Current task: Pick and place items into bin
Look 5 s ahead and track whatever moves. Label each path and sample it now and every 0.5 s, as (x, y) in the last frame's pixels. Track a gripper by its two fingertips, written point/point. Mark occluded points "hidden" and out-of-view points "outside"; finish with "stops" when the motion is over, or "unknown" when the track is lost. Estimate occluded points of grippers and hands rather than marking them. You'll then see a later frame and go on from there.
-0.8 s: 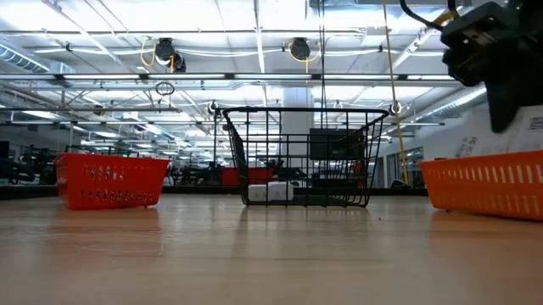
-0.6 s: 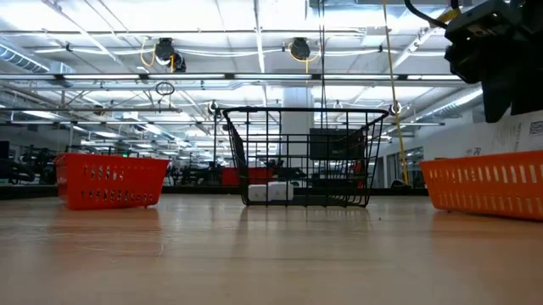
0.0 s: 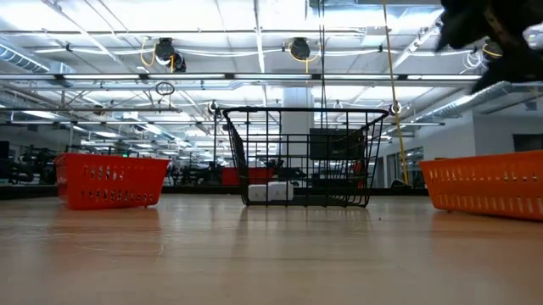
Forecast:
robot's left gripper: outside outside outside (138, 15)/outside (126, 47)/(115, 23) (129, 73)/(119, 51) (129, 79)/(119, 58) stops
robot's right gripper: (443, 55)/(477, 94) (409, 7)/(421, 53) outside/(400, 34) (441, 1)/(426, 43) (440, 35)/(430, 66) (436, 64)/(425, 81) (436, 74)/(424, 90) stops

